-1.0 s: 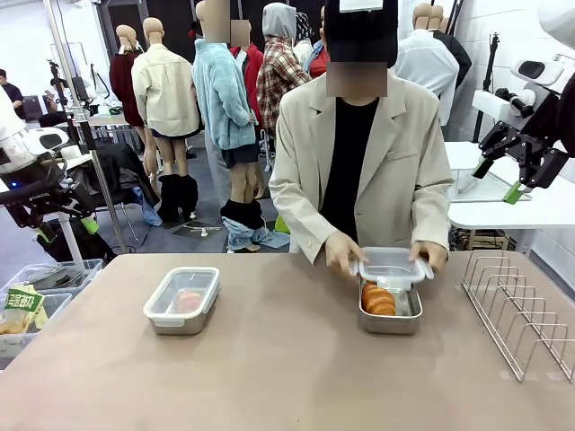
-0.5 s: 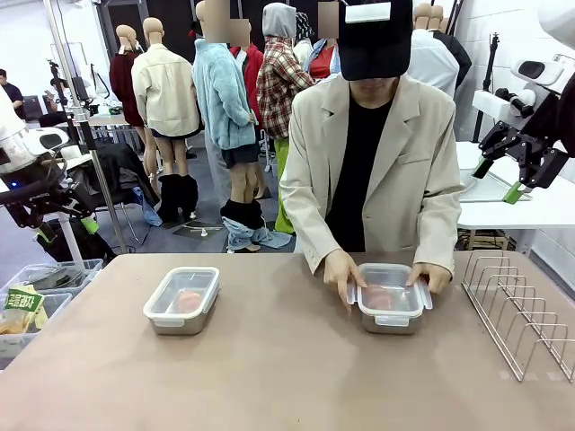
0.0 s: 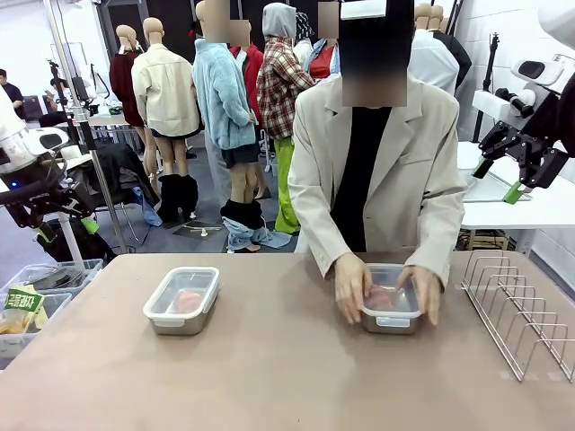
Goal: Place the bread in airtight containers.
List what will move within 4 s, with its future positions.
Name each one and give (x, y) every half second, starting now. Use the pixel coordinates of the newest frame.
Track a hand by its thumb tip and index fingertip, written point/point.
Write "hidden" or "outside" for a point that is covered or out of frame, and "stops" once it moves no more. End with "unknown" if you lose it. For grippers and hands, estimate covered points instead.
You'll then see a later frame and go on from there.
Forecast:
hand on the left: (367, 295)/(358, 319) (373, 298)/(372, 308) (387, 304)/(383, 317) (401, 310)/(393, 327) (351, 251)/(346, 259) outside outside outside outside
hand on the right: (398, 287)/(422, 312) (396, 295)/(411, 312) (388, 283)/(396, 294) (379, 271)/(381, 277) (375, 234)/(378, 237) outside outside outside outside

